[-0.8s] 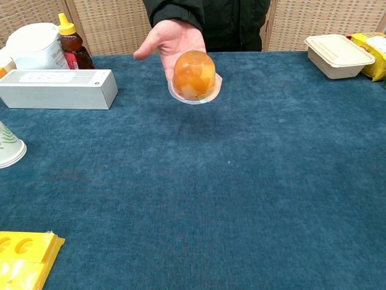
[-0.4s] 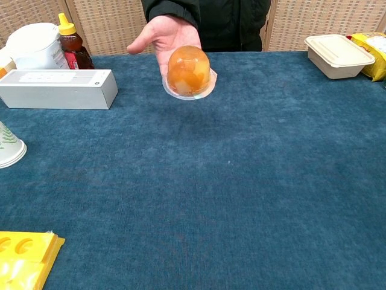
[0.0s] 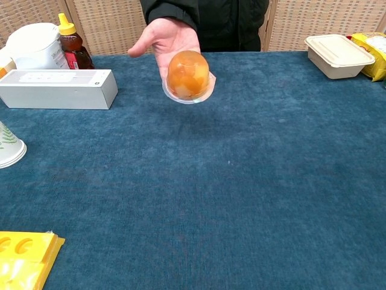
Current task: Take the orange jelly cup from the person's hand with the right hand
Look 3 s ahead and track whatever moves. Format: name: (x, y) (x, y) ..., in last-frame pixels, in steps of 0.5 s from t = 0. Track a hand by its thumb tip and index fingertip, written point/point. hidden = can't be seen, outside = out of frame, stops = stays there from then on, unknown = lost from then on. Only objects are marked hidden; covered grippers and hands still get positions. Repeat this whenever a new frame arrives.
orange jelly cup: (188, 77) (191, 74) (192, 71) (193, 69) (236, 57) (280, 72) (281, 113)
hand (human) on the left: (129, 53)/(174, 94) (130, 51)/(176, 91) (130, 48)/(177, 89) (131, 49)/(179, 89) (133, 44)/(182, 84) (127, 33)/(176, 73) (119, 26)/(167, 66)
right hand (five-fingered robot): outside (238, 76)/(196, 5) (221, 84)/(186, 27) (203, 81)/(181, 43) (245, 64)/(224, 31) (291, 79)/(268, 47) (291, 119)/(269, 91)

